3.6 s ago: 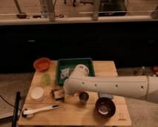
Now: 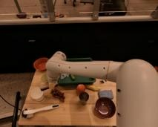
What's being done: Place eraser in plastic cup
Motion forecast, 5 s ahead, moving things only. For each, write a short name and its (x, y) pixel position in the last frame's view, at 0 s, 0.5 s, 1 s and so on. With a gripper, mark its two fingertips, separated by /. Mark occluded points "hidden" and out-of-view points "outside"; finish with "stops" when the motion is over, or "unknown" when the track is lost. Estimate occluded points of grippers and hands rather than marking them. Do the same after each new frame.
wooden eraser with black felt: (46, 86) (45, 85) (44, 82) (42, 81) (41, 80) (42, 78) (42, 78) stops
robot's right gripper: (49, 85)/(49, 84) (49, 83)/(49, 82) (47, 79)/(47, 78) (45, 79)/(44, 78) (43, 78)/(43, 77) (44, 76)/(43, 76) (45, 75)/(44, 75) (45, 76)/(44, 75) (47, 77)/(43, 75) (50, 79)/(41, 72) (52, 80)/(40, 71)

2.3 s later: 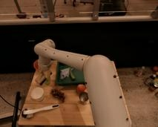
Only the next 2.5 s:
robot's right gripper: (44, 77)/(43, 76) (45, 75)/(44, 75) (45, 75)/(44, 75) (45, 76)/(44, 75) (49, 79)/(42, 73) (51, 80)/(40, 71)

